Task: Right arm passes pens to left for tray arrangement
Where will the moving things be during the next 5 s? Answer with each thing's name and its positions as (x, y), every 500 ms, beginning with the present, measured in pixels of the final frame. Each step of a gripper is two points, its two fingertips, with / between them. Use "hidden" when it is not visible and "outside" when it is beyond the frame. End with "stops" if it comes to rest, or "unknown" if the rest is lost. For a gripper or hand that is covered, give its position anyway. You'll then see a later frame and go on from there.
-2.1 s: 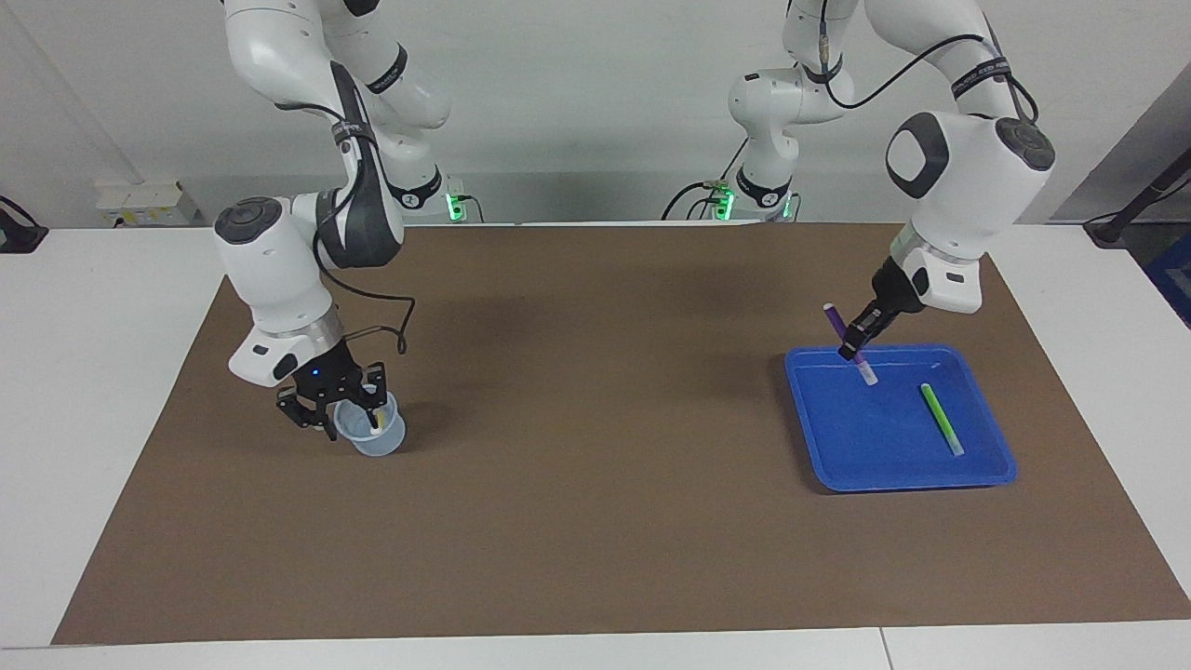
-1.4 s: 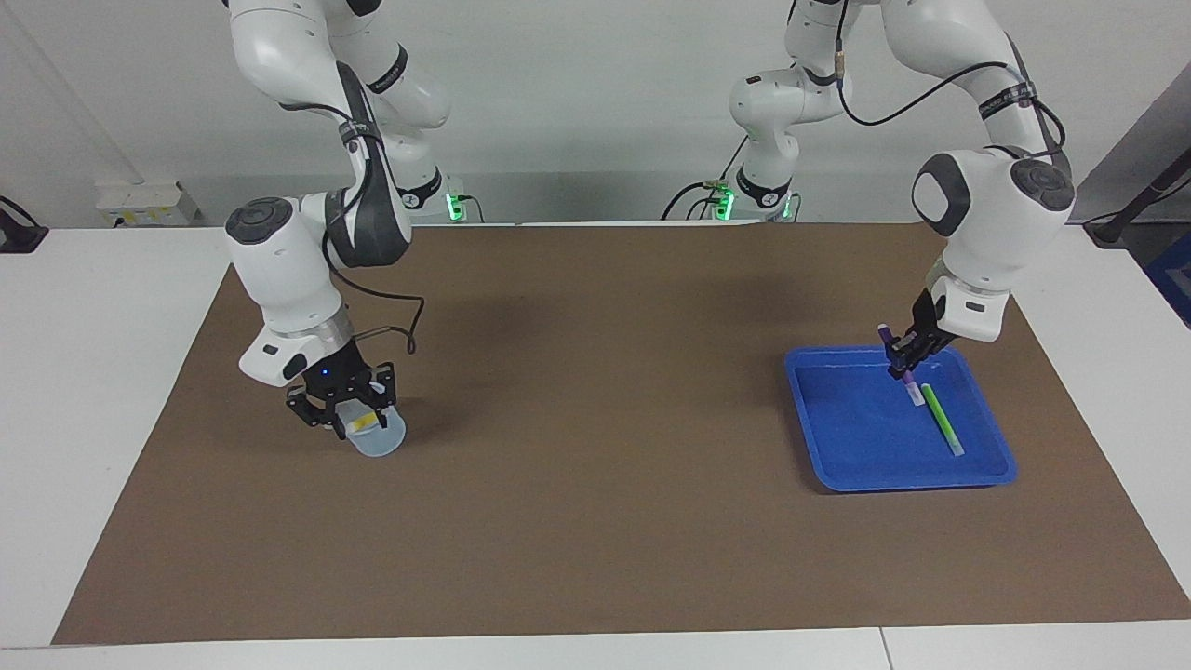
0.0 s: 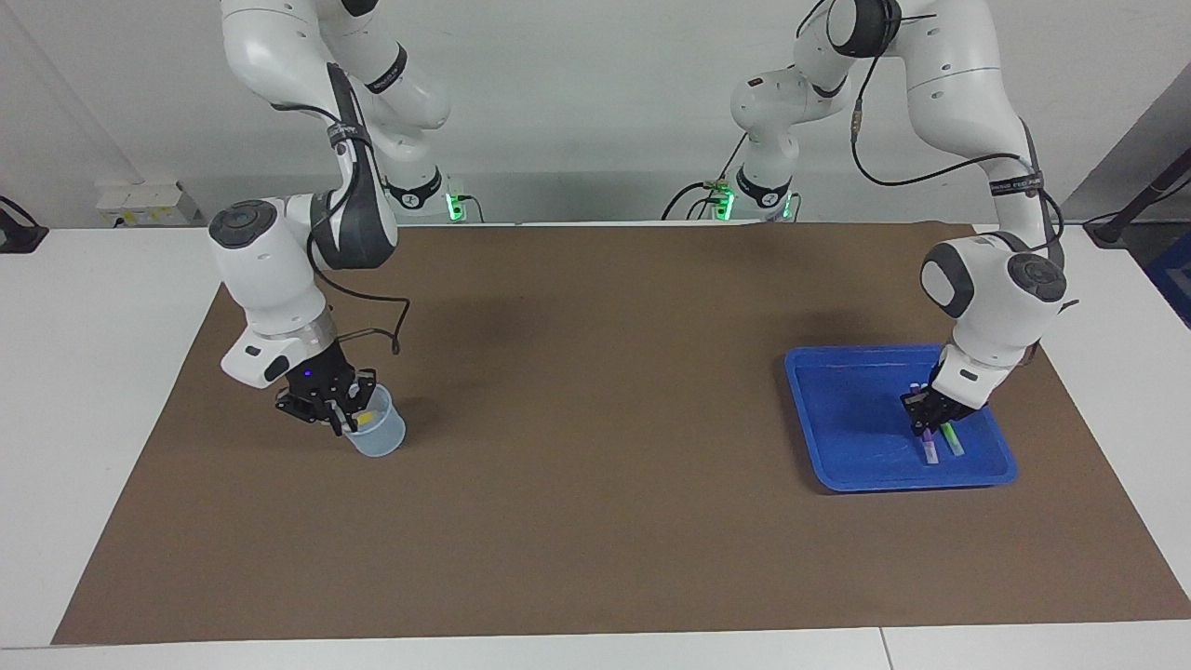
yellow pen: (367, 419) (336, 384) (348, 344) (404, 335) (510, 338) (578, 337) (615, 322) (629, 318) stops
robot's left gripper: (919, 434)/(928, 433) (915, 434)/(925, 433) (901, 434)/(937, 431) (891, 422)/(939, 414) (839, 397)/(875, 376) (763, 381)/(780, 346) (732, 375)/(727, 332) (686, 370)/(664, 327) (668, 366)/(647, 324) (659, 366)/(642, 328) (671, 359)/(657, 324)
robot's right gripper: (342, 431)/(353, 428) (316, 397)/(329, 394) (316, 341)/(331, 338) (386, 330)/(397, 329) (473, 336)/(479, 339) (528, 325)/(530, 331) (576, 309)/(579, 315) (584, 310)/(587, 316) stops

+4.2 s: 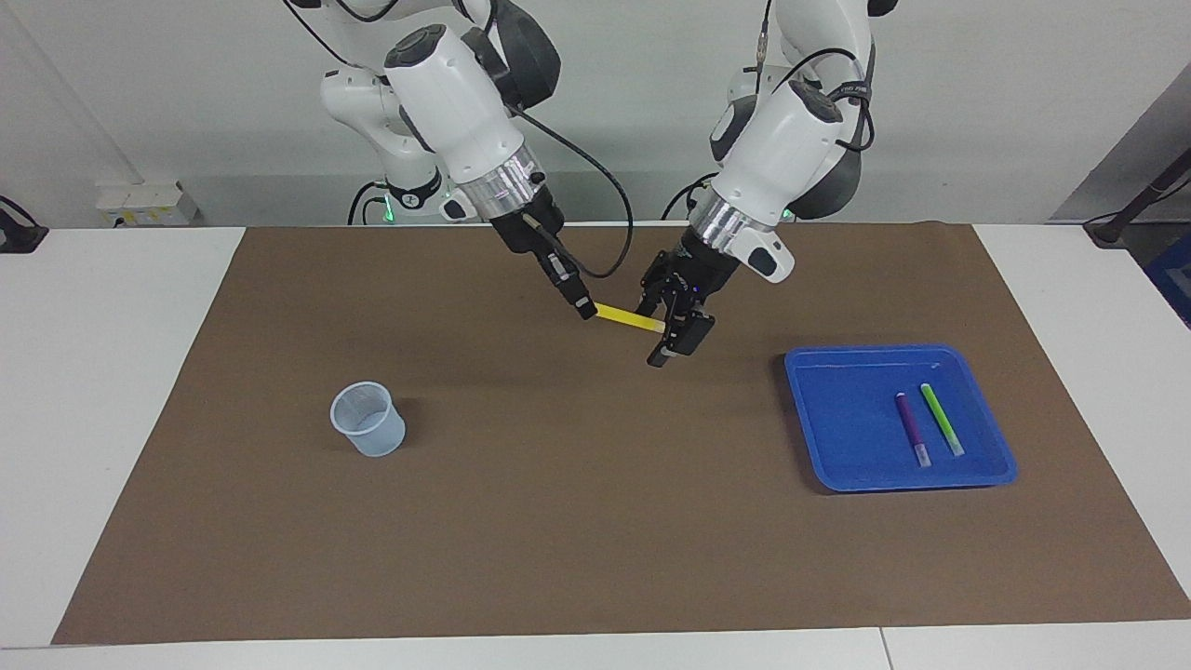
yellow pen: (631, 320) (631, 320) (631, 320) (630, 320) (627, 322) (627, 322) (627, 322) (641, 324) (680, 324) (752, 325) (822, 331)
robot's left gripper: (656, 365)/(638, 326) (666, 365)/(651, 328) (669, 356)/(657, 324) (662, 350)/(656, 333) (657, 344)/(654, 335) (657, 343)/(655, 335) (660, 344)/(657, 335) (673, 347)/(671, 338) (711, 348)/(710, 340) (779, 353)/(780, 346) (847, 358)/(849, 351)
robot's right gripper: (586, 309)/(590, 315) (586, 309)/(590, 315) (586, 310)/(589, 316) (584, 311)/(588, 316) (582, 312)/(585, 318) (581, 311)/(586, 319) (568, 293)/(586, 323) (524, 306)/(543, 336) (449, 323)/(480, 347) (324, 328)/(375, 337) (271, 322)/(328, 328)

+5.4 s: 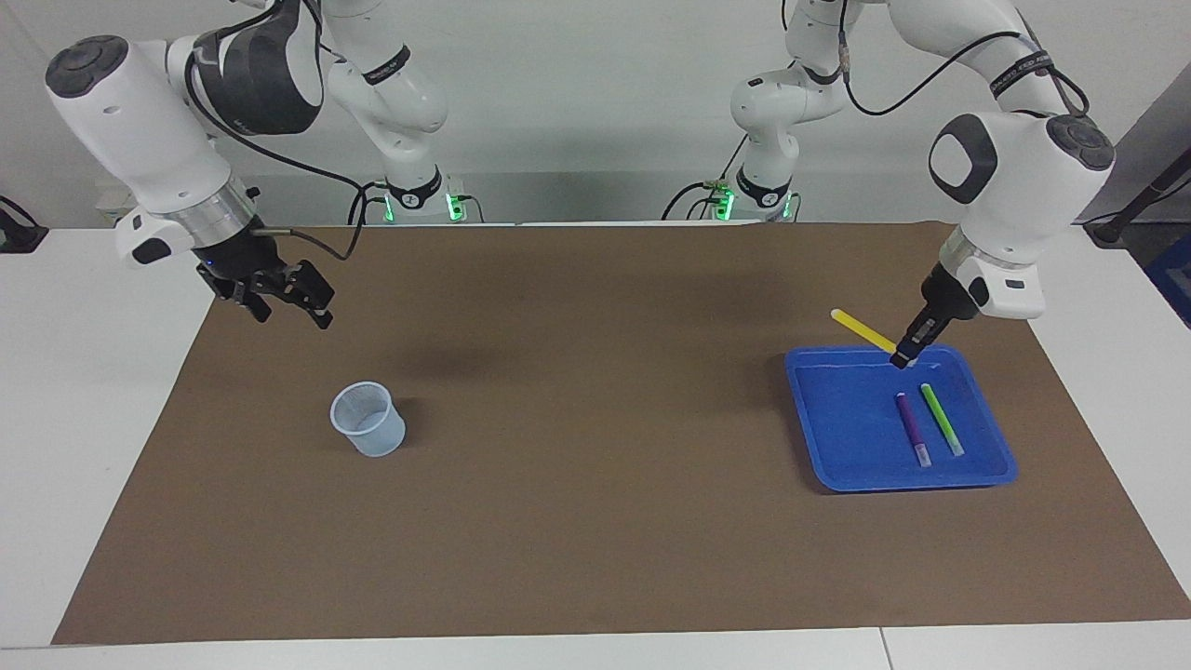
yellow pen: (869, 335) (883, 370) (859, 410) (850, 416) (847, 419) stops
robot's left gripper: (898, 364)/(903, 358) (915, 399)/(922, 394) (875, 442)/(884, 438) (858, 449)/(867, 446) (855, 449)/(864, 447) (849, 452)/(859, 451) (838, 453)/(876, 446) (864, 436)/(915, 424) (877, 388)/(930, 373) (884, 314)/(938, 299) (871, 263)/(927, 250)
robot's right gripper: (268, 317)/(326, 324) (273, 314)/(331, 320) (275, 310)/(333, 315) (263, 300)/(322, 306) (269, 305)/(330, 309) (261, 305)/(322, 310) (235, 293)/(293, 301) (222, 277)/(281, 285) (224, 277)/(284, 284) (244, 276)/(305, 281) (282, 277)/(345, 279)

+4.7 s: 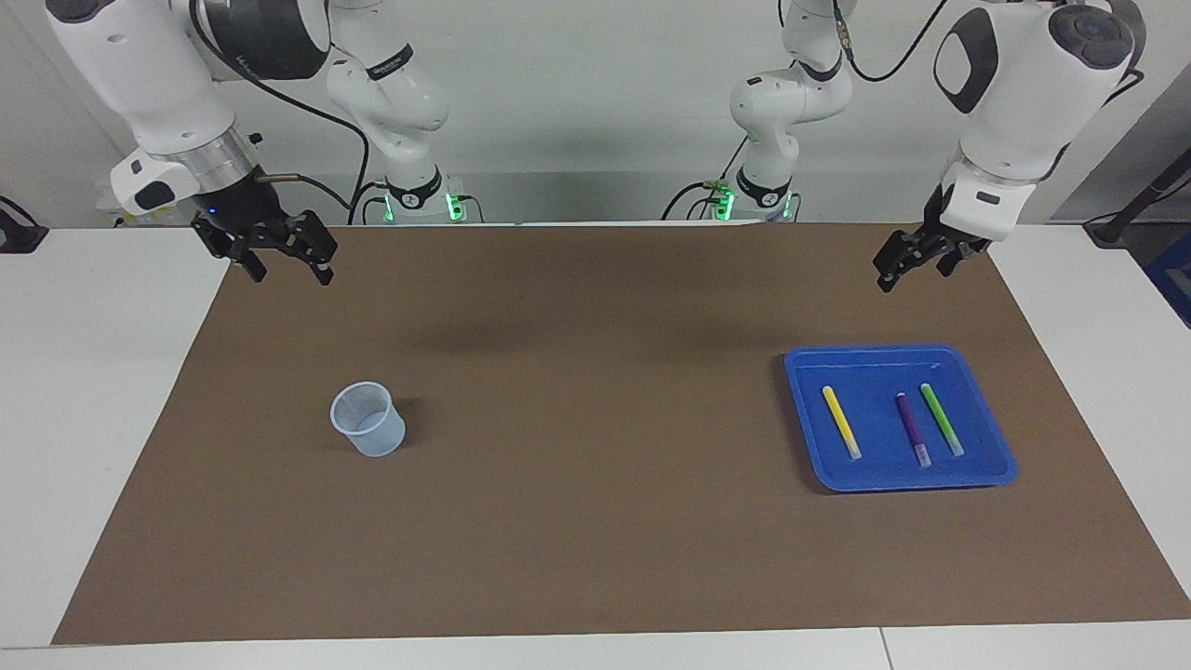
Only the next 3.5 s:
robot's left gripper: (888, 287)/(943, 272) (862, 262)/(919, 250) stops
robot's right gripper: (263, 277)/(325, 280) (285, 274)/(351, 275) (289, 270)/(357, 268) (295, 273)/(363, 270) (274, 273)/(342, 272) (256, 270)/(324, 271) (235, 268)/(304, 267) (243, 268)/(311, 266)

